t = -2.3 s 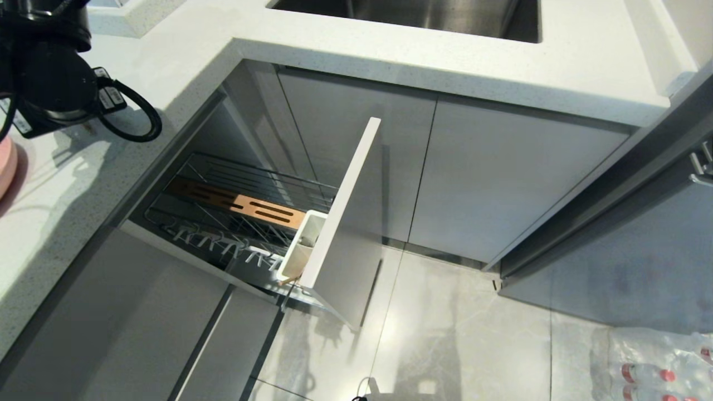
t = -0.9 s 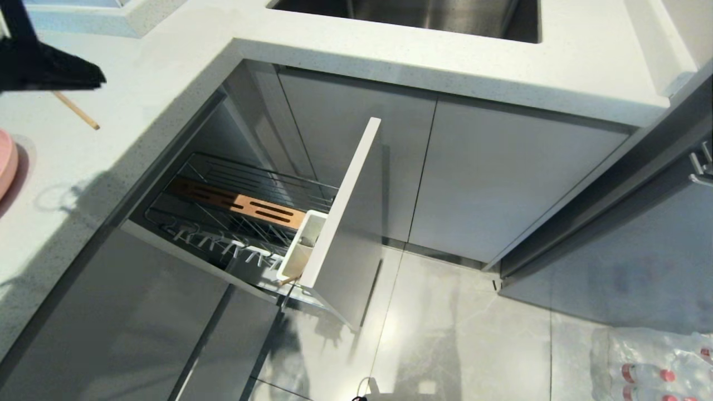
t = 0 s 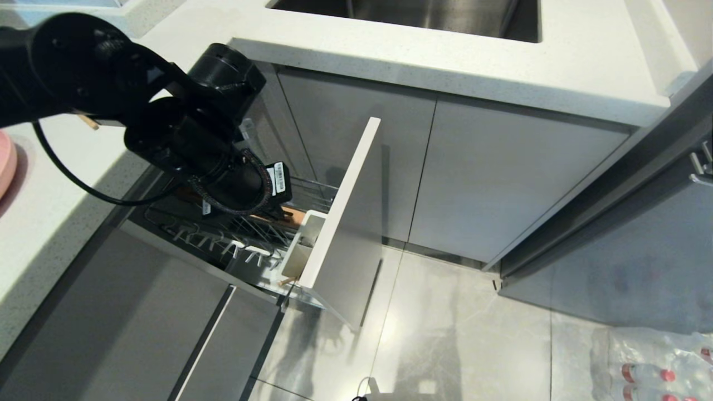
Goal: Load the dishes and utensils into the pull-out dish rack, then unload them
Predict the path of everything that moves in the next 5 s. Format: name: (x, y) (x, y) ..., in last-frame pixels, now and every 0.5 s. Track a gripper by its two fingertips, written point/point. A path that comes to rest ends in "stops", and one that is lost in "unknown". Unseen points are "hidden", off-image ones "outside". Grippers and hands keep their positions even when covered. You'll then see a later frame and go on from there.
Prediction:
robot's left gripper: (277, 214)/(279, 214) (294, 219)/(295, 218) (281, 251)/(282, 251) (267, 268)/(300, 264) (260, 273)/(306, 269) (245, 269)/(298, 265) (233, 271)/(290, 269) (235, 274)/(292, 273) (230, 287)/(290, 287) (234, 293)/(293, 294) (241, 296)/(298, 297)

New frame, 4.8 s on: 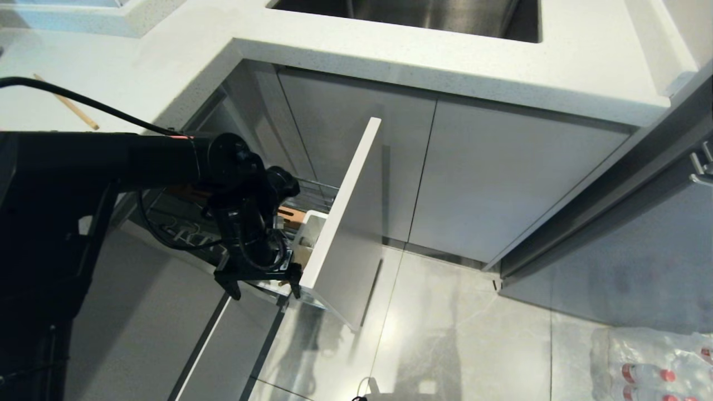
wooden chopstick: (294, 278) (297, 279) (299, 280) (299, 280) (299, 280) hidden (280, 275) (266, 264) (250, 242) (213, 220) (139, 151)
metal spoon: (295, 281) (301, 275) (306, 268) (306, 268) (303, 265) (295, 256) stops
robot's left gripper: (239, 296)/(297, 297) (243, 297)/(299, 298) (244, 298)/(300, 299) (251, 298)/(292, 299) (269, 298)/(274, 299) (269, 297)/(274, 297) (261, 284)/(266, 284) (252, 271)/(258, 271) (231, 261)/(237, 261) (205, 245)/(212, 245) (110, 190)/(117, 189)

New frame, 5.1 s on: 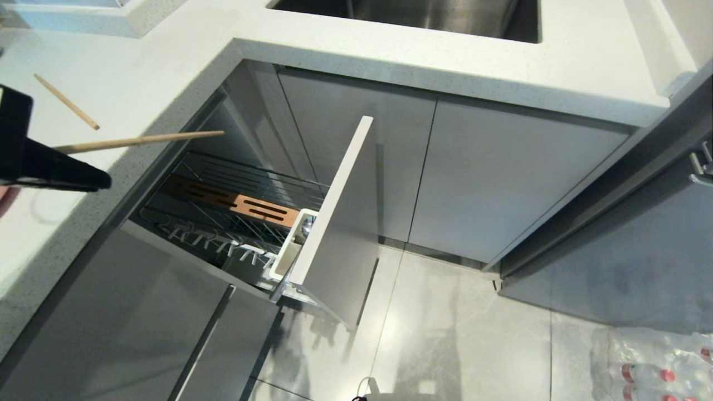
wooden chopstick: (129, 141) (73, 170) (65, 168) (52, 170) (36, 166) (56, 135) (11, 65) hidden hidden hidden hidden
robot's left gripper: (91, 180)/(99, 179) (5, 132)/(15, 129) outside/(6, 112) outside outside outside outside outside outside outside (10, 52)/(20, 53)

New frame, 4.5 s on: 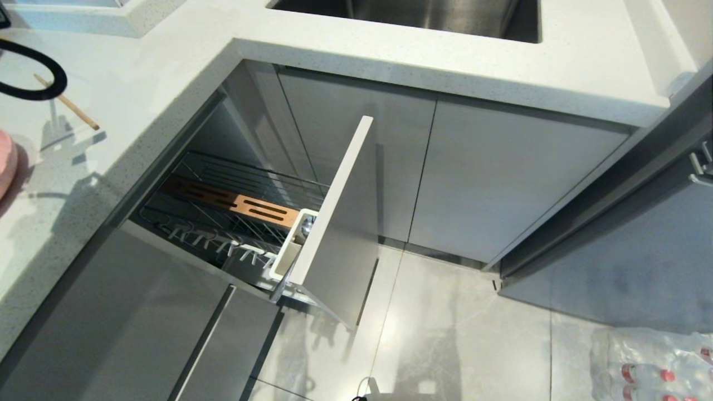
robot's left gripper: outside (11, 53)/(21, 54) (72, 95)/(80, 97) (96, 111)/(104, 112) (66, 100)/(116, 109) outside/(80, 63) outside outside (220, 123)/(222, 123) (285, 202)/(286, 202) (309, 196)/(310, 196)

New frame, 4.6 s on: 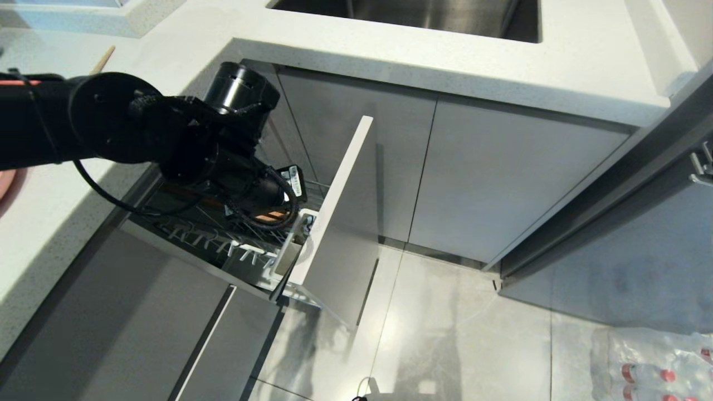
pull-out dish rack drawer: (276, 224) (276, 224) (276, 224) (276, 224) (276, 224) (276, 224) (276, 224) (276, 224) (286, 227) (299, 232) (307, 234)
metal spoon: (294, 255) (294, 255) (294, 255) (294, 255) (294, 255) (294, 255) (294, 255) (294, 255) (306, 258) (320, 262) (328, 264)
robot's left gripper: (290, 204)/(291, 204) (311, 194)/(312, 194) (315, 193)/(316, 193) (312, 199)/(327, 196) (305, 203)/(339, 196) (305, 207)/(345, 199) (305, 210)/(347, 201) (310, 208)/(341, 202) (324, 203)/(325, 203) (321, 196)/(322, 196) (316, 184)/(317, 183)

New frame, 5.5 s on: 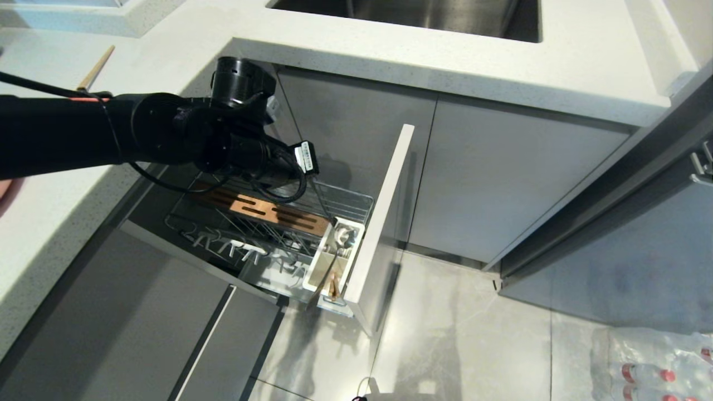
metal fork: (324, 205) (319, 196) (301, 172) (277, 141) (166, 75) (87, 36) hidden hidden hidden hidden hidden
robot's left gripper: (311, 173)/(312, 173) (303, 162)/(304, 162) (290, 143)/(292, 143) (254, 102)/(256, 102) outside outside outside outside outside outside outside

